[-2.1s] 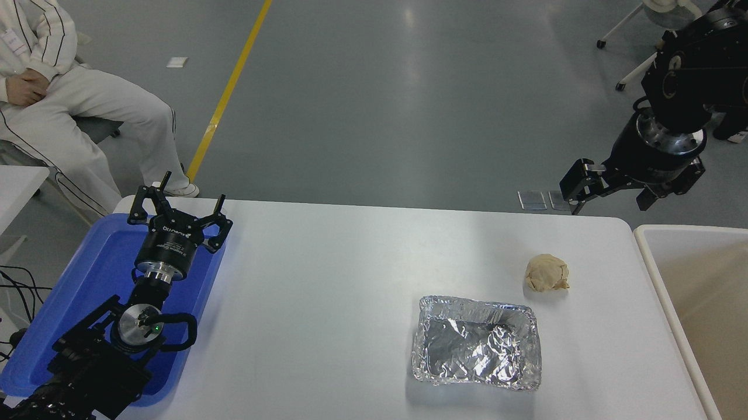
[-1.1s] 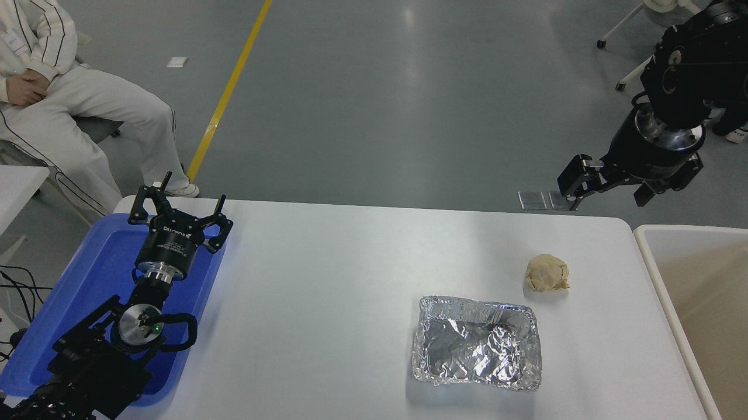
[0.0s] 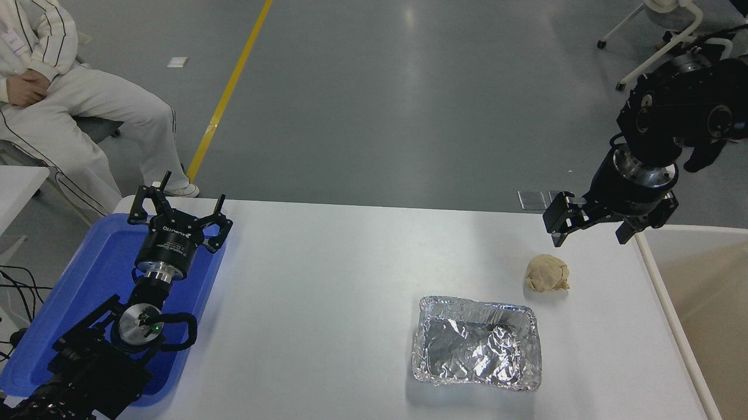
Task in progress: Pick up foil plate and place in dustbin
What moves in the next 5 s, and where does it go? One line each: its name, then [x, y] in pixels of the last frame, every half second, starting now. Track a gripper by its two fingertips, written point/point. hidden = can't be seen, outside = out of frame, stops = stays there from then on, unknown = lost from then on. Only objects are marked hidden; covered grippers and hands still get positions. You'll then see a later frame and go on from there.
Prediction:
aluminum foil tray: [477, 343] [477, 343] [477, 343] [477, 343] [477, 343] [477, 343] [476, 347] [482, 342] [500, 317] [514, 245] [534, 189]
robot's right gripper: [560, 242]/[620, 240] [551, 292]/[608, 292] [530, 326]/[582, 330] [519, 333]/[566, 338] [518, 341]/[561, 346] [525, 352]/[550, 355] [534, 370]/[534, 370] [537, 375]/[537, 375] [566, 329]/[566, 329] [585, 246]/[585, 246] [608, 196]/[608, 196]

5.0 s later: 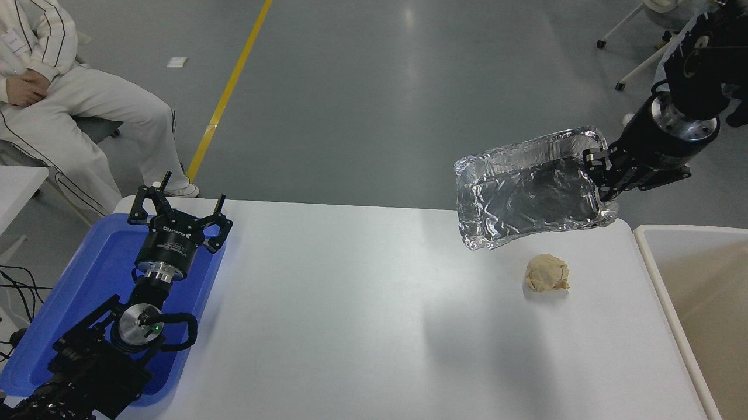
aluminum foil tray: [534, 188] [546, 166] [580, 155] [669, 172] [732, 206] [737, 244] [742, 280] [732, 300] [727, 308] [734, 300] [732, 294]
robot's right gripper: [608, 195]/[608, 195] [622, 170]/[622, 170] [658, 163]/[658, 163] outside outside outside outside outside outside outside outside

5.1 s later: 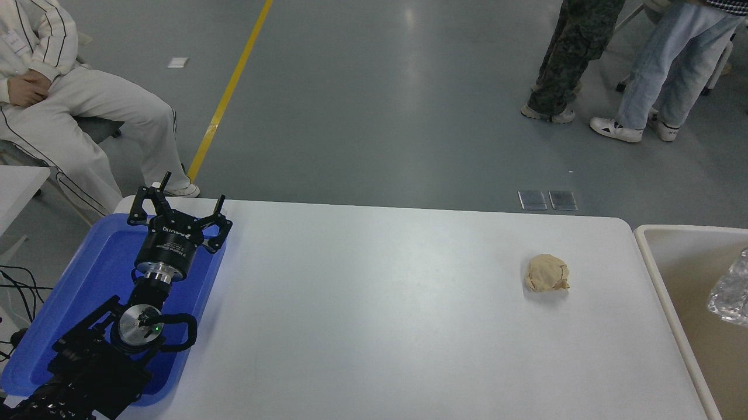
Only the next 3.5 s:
robot's right gripper: outside outside outside outside [707, 318]/outside [657, 284]/[726, 295] [615, 228]/[682, 234] [612, 206]/[682, 208]

